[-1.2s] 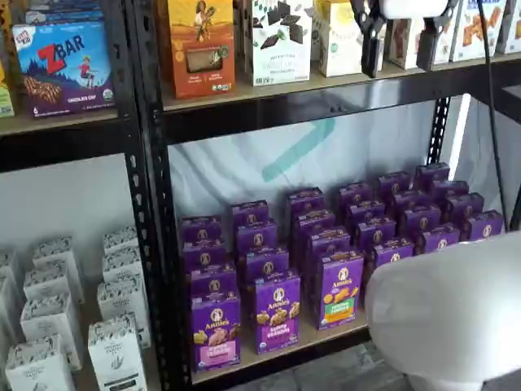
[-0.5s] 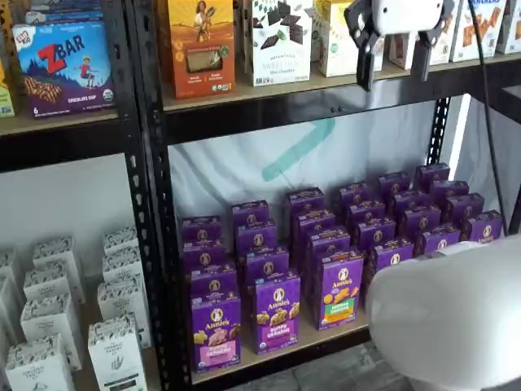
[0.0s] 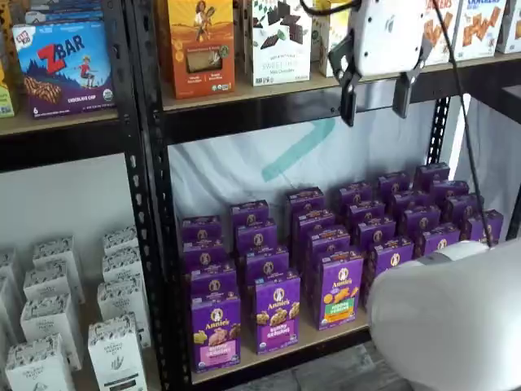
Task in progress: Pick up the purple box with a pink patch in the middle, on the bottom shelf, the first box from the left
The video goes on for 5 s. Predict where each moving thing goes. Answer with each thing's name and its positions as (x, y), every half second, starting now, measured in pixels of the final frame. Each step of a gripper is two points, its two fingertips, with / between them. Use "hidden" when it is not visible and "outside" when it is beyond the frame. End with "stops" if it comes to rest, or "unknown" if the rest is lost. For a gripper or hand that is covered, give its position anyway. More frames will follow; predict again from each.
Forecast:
white gripper with black fingers: (348, 125)/(401, 117) (329, 167)/(380, 159) (312, 207)/(360, 200) (304, 236)/(350, 229) (298, 262)/(342, 255) (293, 283)/(334, 275) (286, 296)/(325, 288) (278, 308)/(316, 301) (266, 304)/(302, 297) (254, 301)/(289, 294) (247, 299)/(281, 292)

